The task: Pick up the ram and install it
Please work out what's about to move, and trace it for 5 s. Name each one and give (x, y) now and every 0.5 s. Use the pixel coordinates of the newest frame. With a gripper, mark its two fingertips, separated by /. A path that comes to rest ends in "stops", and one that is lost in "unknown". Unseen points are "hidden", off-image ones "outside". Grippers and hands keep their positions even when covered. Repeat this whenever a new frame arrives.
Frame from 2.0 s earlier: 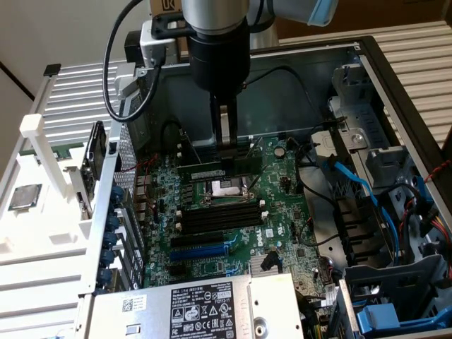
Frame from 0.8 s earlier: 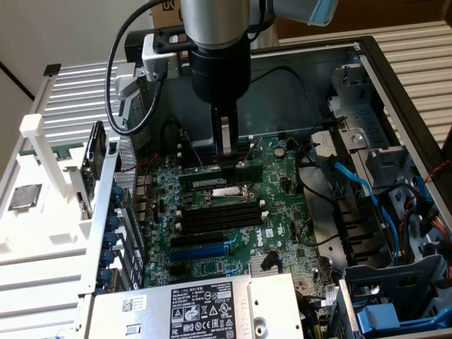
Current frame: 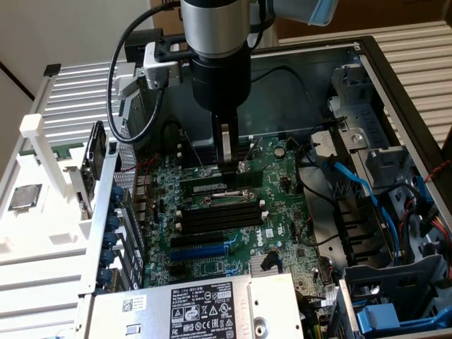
green RAM stick: (222, 184) (221, 184) (221, 185) (220, 186) (220, 186) (220, 191) (221, 193) (222, 194) (222, 195) (223, 199) (222, 203)
black robot gripper: (229, 182)/(228, 178) (228, 183)/(227, 179) (227, 184)/(227, 179) (227, 184)/(226, 180) (226, 185)/(225, 181) (227, 189)/(226, 185) (228, 192)/(228, 188) (229, 194)/(228, 189) (230, 196)/(229, 191) (231, 199)/(230, 195) (230, 204)/(230, 200)

